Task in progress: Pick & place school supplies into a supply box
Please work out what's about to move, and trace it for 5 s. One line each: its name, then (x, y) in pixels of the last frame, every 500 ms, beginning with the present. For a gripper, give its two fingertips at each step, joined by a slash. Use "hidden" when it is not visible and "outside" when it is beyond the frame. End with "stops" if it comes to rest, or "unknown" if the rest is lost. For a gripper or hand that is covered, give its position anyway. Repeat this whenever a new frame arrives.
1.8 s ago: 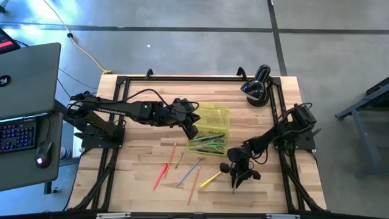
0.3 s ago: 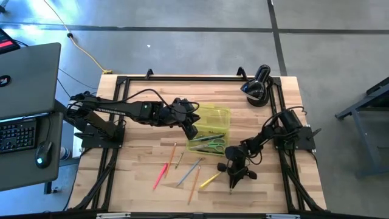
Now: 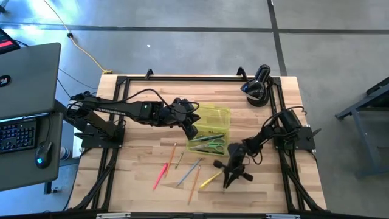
gray pen: (229, 179) (203, 147) (203, 141) (203, 142) (203, 143) (203, 143) (202, 141) stops
yellow marker: (211, 179) (211, 179) (211, 179) (211, 179) (211, 179) (211, 179) (211, 179) (211, 180) (209, 179) (207, 156) (208, 139)
robot's right gripper: (225, 188)/(225, 188) (199, 151)/(199, 150) (203, 141)/(203, 140) (201, 142)/(201, 138) (214, 176)/(212, 173) (215, 182)/(212, 178) (214, 180)/(212, 177) (214, 180)/(213, 178) (213, 182)/(213, 181) (210, 150)/(210, 149) (211, 140)/(211, 139)

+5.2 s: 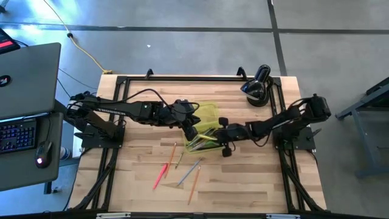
robot's left gripper: (199, 118)/(201, 120) (185, 141)/(185, 143) (168, 159)/(170, 161) (163, 178)/(164, 180) (164, 173)/(166, 175) (163, 177)/(165, 178) (166, 178)/(167, 180) (167, 179)/(169, 181) (174, 177)/(176, 179) (181, 175)/(182, 177) (184, 173)/(185, 175)
robot's right gripper: (210, 140)/(210, 137) (207, 144)/(207, 139) (208, 149)/(207, 145) stops

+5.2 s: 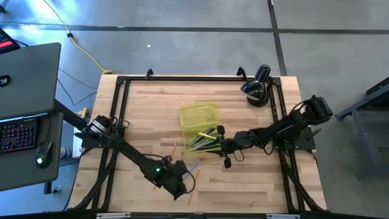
robot's left gripper: (180, 175)/(181, 177) (162, 194)/(163, 196) (156, 189)/(158, 191) (164, 181)/(165, 183) (165, 181)/(166, 183) (161, 182)/(166, 190) (160, 179)/(164, 187) (151, 173)/(157, 178) (151, 173)/(157, 178) (154, 172)/(161, 176) (156, 170)/(162, 173)

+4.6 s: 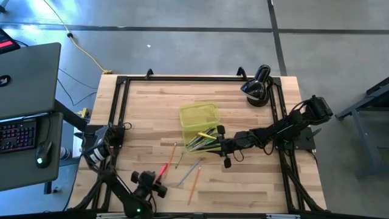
pink pen: (160, 176) (160, 176) (159, 173) (164, 164) (180, 151) (193, 146) (198, 145) (201, 144) hidden hidden (200, 145)
robot's left gripper: (155, 172)/(161, 176) (156, 169)/(163, 173) (160, 167)/(161, 168) (162, 162)/(163, 162) (181, 145)/(182, 145) (197, 143)/(198, 144) (202, 138)/(204, 140) (202, 137)/(205, 142) (204, 138)/(207, 143) (201, 138)/(204, 144) (199, 136)/(203, 142)

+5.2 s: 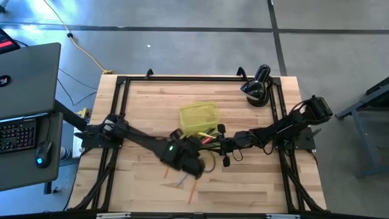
robot's left gripper: (193, 141)/(197, 147) (174, 157)/(180, 162) (168, 160)/(173, 164) (165, 163)/(171, 165) (170, 165)/(175, 167) (172, 165)/(177, 168) (173, 167)/(178, 169) (174, 167)/(179, 169) (174, 166)/(179, 169) (175, 166)/(180, 169) (179, 159)/(184, 162)
robot's right gripper: (206, 149)/(205, 145) (208, 160)/(207, 156) (209, 162)/(207, 158) (212, 169)/(210, 165) (209, 163)/(208, 159) stops

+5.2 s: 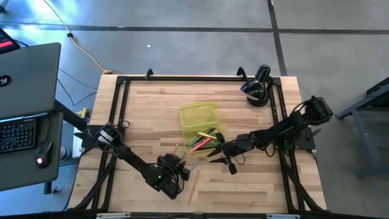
short green pencil: (181, 161) (183, 161) (184, 161) (189, 164) (195, 161) (199, 153) hidden hidden hidden (204, 139) (204, 139)
robot's left gripper: (179, 159)/(184, 162) (179, 158)/(184, 161) (182, 157)/(184, 159) (185, 159)/(186, 159) (193, 167)/(194, 168) (197, 143)/(197, 144) (199, 138)/(202, 142) (195, 134)/(198, 138) (191, 132)/(196, 137) (188, 144)/(192, 150) (187, 146)/(191, 152)
robot's right gripper: (209, 162)/(208, 158) (209, 162)/(208, 158) (209, 162)/(208, 158) (209, 162)/(208, 158) (209, 162)/(208, 158) (211, 165)/(210, 161) (215, 164)/(214, 161) (214, 170)/(212, 166) (208, 193)/(205, 190) (196, 198)/(192, 196) (194, 195)/(191, 193)

